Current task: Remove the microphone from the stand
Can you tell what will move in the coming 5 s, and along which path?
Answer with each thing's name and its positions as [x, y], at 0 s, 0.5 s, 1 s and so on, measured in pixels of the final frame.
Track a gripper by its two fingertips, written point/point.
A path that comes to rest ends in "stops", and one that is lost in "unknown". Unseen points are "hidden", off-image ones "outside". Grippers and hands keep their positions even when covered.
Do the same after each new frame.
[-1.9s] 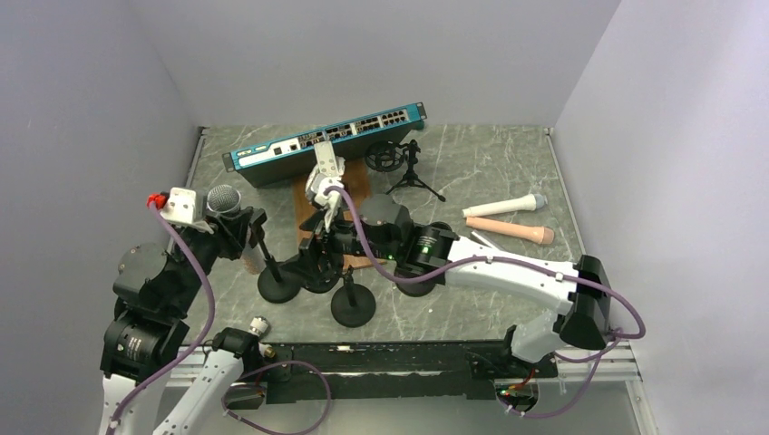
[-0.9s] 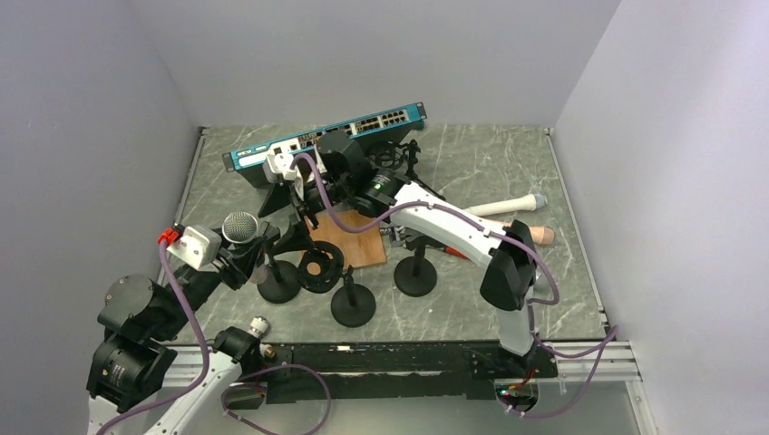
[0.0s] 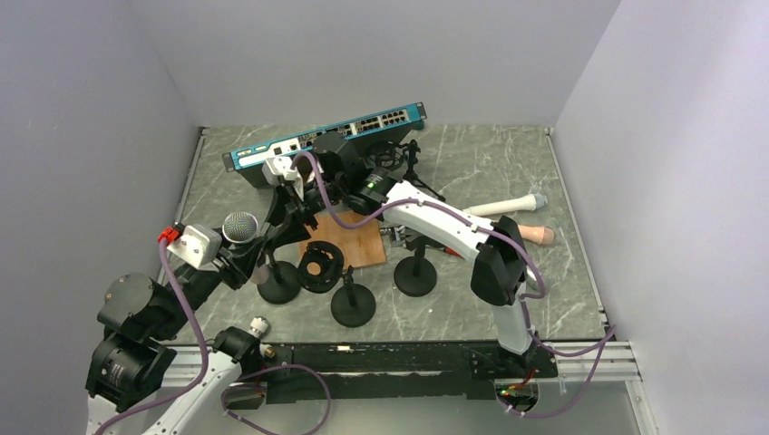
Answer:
glittery microphone with silver mesh head: [249, 246] [248, 244] [248, 244] [248, 244] [248, 244] [246, 245] [217, 241] [175, 229] [202, 247] [218, 250] [227, 240]
black round-base stand with clip: [276, 269] [276, 272] [276, 272] [276, 272] [276, 272] [286, 282] [283, 284] stops
robot's left gripper: [250, 224]/[265, 234] [249, 222]/[265, 232] [249, 222]/[265, 232] [249, 222]/[265, 232] [250, 222]/[266, 232] [249, 223]/[265, 232] [218, 217]/[237, 226] [156, 208]/[178, 206] [186, 217]/[205, 213] [202, 213]/[220, 209] [203, 224]/[213, 213]
robot's right gripper: [269, 246]/[262, 233] [277, 255]/[262, 228] [277, 253]/[260, 225] [273, 250]/[258, 228] [273, 249]/[259, 228] [269, 244]/[265, 237] [266, 242]/[262, 233] [266, 241]/[263, 231] [266, 264]/[262, 242] [284, 270]/[285, 230] [357, 293]/[356, 244]

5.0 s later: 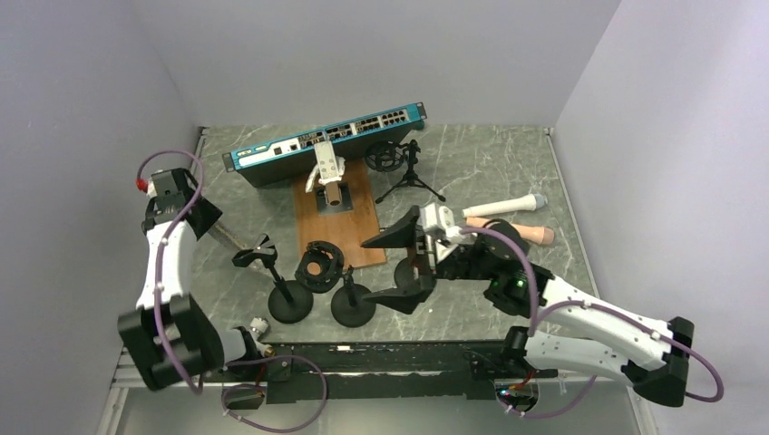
glittery microphone with silver mesh head: [228, 239] [254, 244] [259, 239] stops
robot's left gripper: [205, 228]/[215, 217] [235, 242]/[240, 231] [234, 248]/[243, 219] [219, 232]/[237, 203] [199, 197]/[226, 171] [220, 170]/[256, 162] [230, 172]/[269, 172] [229, 171]/[268, 172] [233, 174]/[271, 174] [235, 175]/[273, 174] [244, 172]/[281, 174]
robot's right gripper: [362, 295]/[361, 245] [351, 294]/[353, 247] [329, 305]/[332, 259] [325, 292]/[334, 249] [301, 257]/[326, 231] [262, 238]/[293, 224] [256, 238]/[283, 229] [254, 245]/[277, 237] [259, 251]/[276, 243] [258, 261]/[278, 248] [270, 235]/[300, 213]

